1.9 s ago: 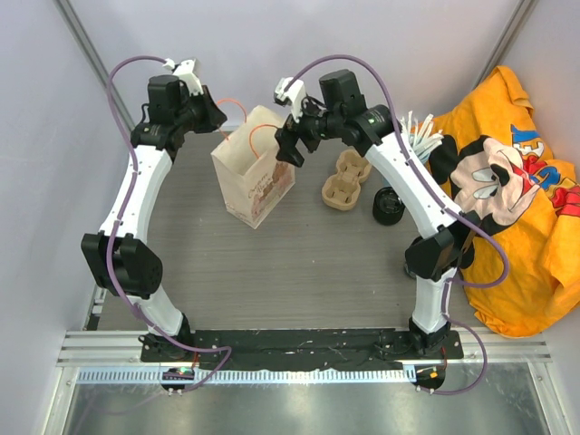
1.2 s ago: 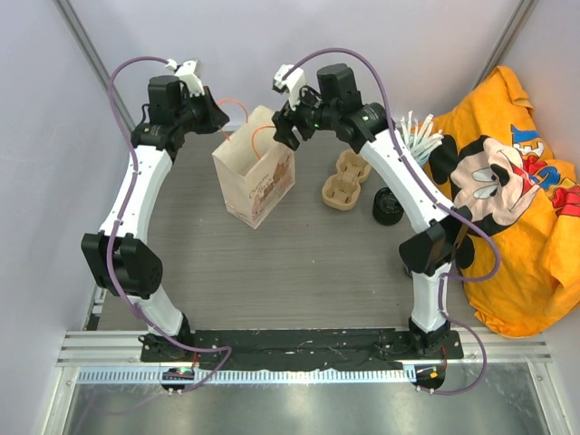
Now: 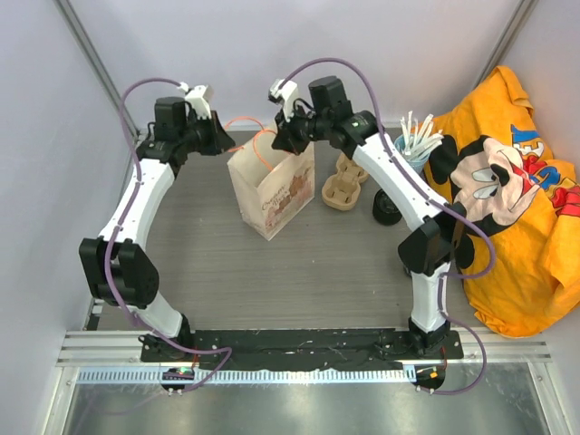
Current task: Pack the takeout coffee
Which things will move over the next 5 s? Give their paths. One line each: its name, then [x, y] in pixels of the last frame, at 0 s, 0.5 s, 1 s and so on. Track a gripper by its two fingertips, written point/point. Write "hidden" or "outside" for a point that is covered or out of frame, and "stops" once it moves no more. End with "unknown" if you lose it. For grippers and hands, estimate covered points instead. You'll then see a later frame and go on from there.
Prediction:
paper bag with orange handles: [272, 180] [249, 169] [255, 164] [245, 173] [242, 180] [250, 186] [254, 188] [254, 187] [249, 184] [231, 178] [195, 167]
robot's left gripper: [232, 141]/[233, 141] [230, 111]/[231, 111] [226, 96]/[227, 96] [229, 140]/[230, 140] [223, 111]/[224, 111] [219, 103]/[221, 104] [223, 130]/[224, 131] [222, 127]/[224, 127] [220, 122]/[221, 122] [196, 119]/[197, 119] [155, 111]/[156, 111]
robot's right gripper: [274, 145]/[274, 144] [271, 134]/[271, 134] [269, 112]/[270, 111] [274, 159]/[274, 159] [269, 137]/[269, 136] [267, 130]/[267, 130] [268, 156]/[268, 156] [261, 163]/[274, 140] [273, 159]/[287, 132] [282, 152]/[297, 124] [284, 152]/[299, 124]

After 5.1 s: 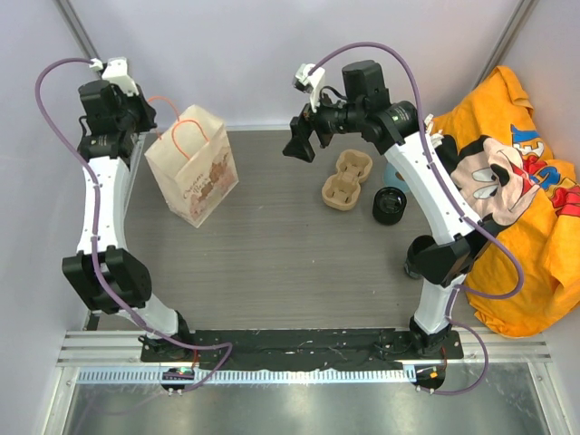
paper bag with orange handles: [191, 166] [169, 152] [158, 148] [155, 148] [151, 148] stops
robot's left gripper: [152, 110]/[153, 110] [130, 97]/[131, 97] [123, 98]/[136, 95] [104, 96]/[133, 89] [98, 82]/[132, 74] [152, 82]/[184, 88] [209, 157]/[232, 171] [231, 181]/[249, 202] stops
robot's right gripper: [284, 152]/[299, 124] [284, 153]/[299, 126] [284, 153]/[299, 126] [284, 153]/[300, 126] [301, 151]/[320, 127] [355, 167]/[381, 146] [398, 223]/[416, 202] [408, 255]/[418, 243] [406, 259]/[416, 249] [409, 265]/[418, 256] [411, 266]/[421, 258]

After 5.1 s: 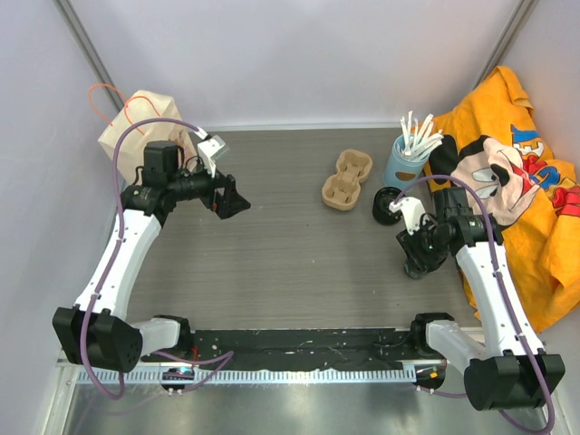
black coffee cup: [425, 256] [425, 256] [425, 256] [425, 256] [425, 254] [426, 251] [427, 248] [429, 244] [432, 238] [436, 231] [440, 223]
robot's right gripper: [412, 265]/[421, 257] [415, 262]/[423, 256] [416, 262]/[421, 258] [417, 261]/[419, 259] [415, 262]/[417, 259] [415, 262]/[416, 261] [417, 257]/[417, 257] [424, 239]/[424, 239] [427, 236]/[428, 236] [434, 227]/[435, 227] [437, 222]/[438, 222]

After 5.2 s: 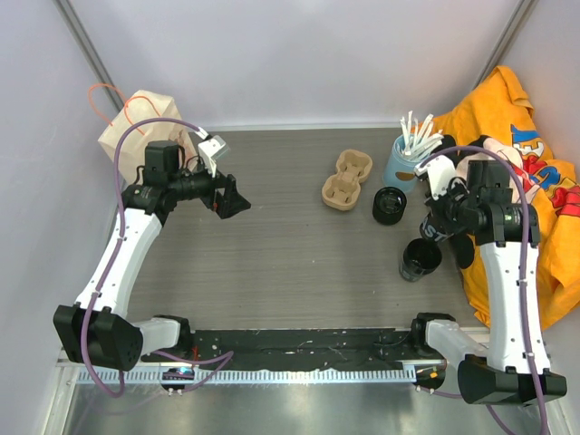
black coffee cup: [442, 219] [401, 198] [337, 185] hidden hidden hidden hidden hidden [273, 217] stops
robot's left gripper: [232, 184]/[250, 204] [224, 178]/[247, 195] [200, 171]/[225, 184] [198, 181]/[221, 189] [187, 181]/[209, 192] [172, 176]/[195, 183] [172, 174]/[194, 181] [172, 175]/[195, 181] [177, 175]/[199, 182] [223, 188]/[242, 203] [240, 193]/[257, 211]
robot's right gripper: [440, 217]/[441, 217] [415, 190]/[415, 189] [332, 176]/[332, 175] [289, 191]/[289, 190] [278, 210]/[278, 209] [272, 221]/[272, 221] [269, 225]/[270, 221] [270, 235]/[273, 215] [287, 202]/[298, 175] [377, 180]/[393, 169] [398, 194]/[413, 187]

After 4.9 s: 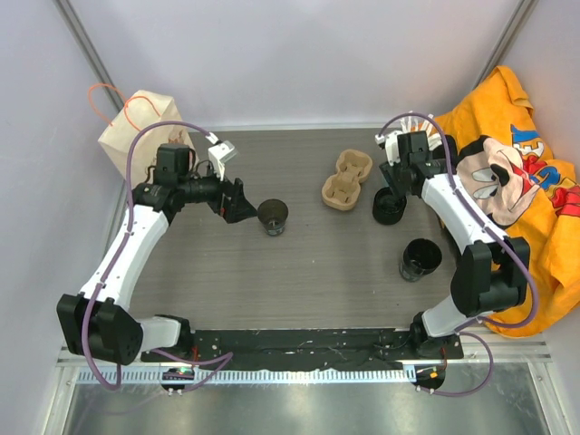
black cup lid: [390, 202] [390, 202] [390, 202] [390, 202] [390, 200] [389, 192] [371, 175] [334, 172] [312, 177] [309, 180] [307, 181]
robot's left gripper: [240, 193]/[257, 211] [240, 193]/[257, 211] [240, 194]/[257, 212] [240, 194]/[257, 212] [240, 194]/[257, 212] [241, 194]/[257, 212] [261, 194]/[275, 214] [275, 180]/[292, 195] [286, 180]/[303, 185] [295, 176]/[308, 180] [300, 177]/[304, 178]
robot's right gripper: [399, 191]/[414, 184] [399, 201]/[411, 195] [400, 202]/[410, 197] [403, 201]/[408, 199] [404, 199]/[406, 198] [405, 189]/[406, 189] [381, 168]/[383, 167] [341, 163]/[343, 162] [323, 167]/[325, 166] [318, 169]/[319, 168] [317, 170]/[318, 169]

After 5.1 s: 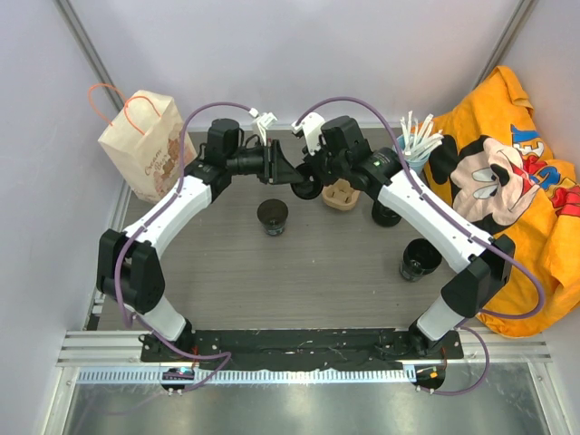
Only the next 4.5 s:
black cup lid: [306, 181] [306, 184] [289, 166] [289, 166] [290, 167] [292, 168] [296, 164] [302, 157] [304, 164] [303, 168]
robot's left gripper: [300, 177]/[304, 178] [299, 177]/[302, 177] [281, 166]/[285, 164] [282, 168]/[284, 164] [283, 166]/[286, 163] [283, 168]/[286, 163] [272, 166]/[281, 151] [246, 142]/[252, 135] [265, 152]/[261, 148] [291, 165]/[285, 165]
robot's right gripper: [317, 170]/[318, 169] [313, 174]/[332, 154] [317, 201]/[327, 170] [293, 206]/[299, 180] [294, 194]/[299, 177] [293, 185]/[294, 183] [294, 188]/[295, 186] [309, 165]/[310, 163] [313, 171]/[314, 171] [313, 173]/[313, 172]

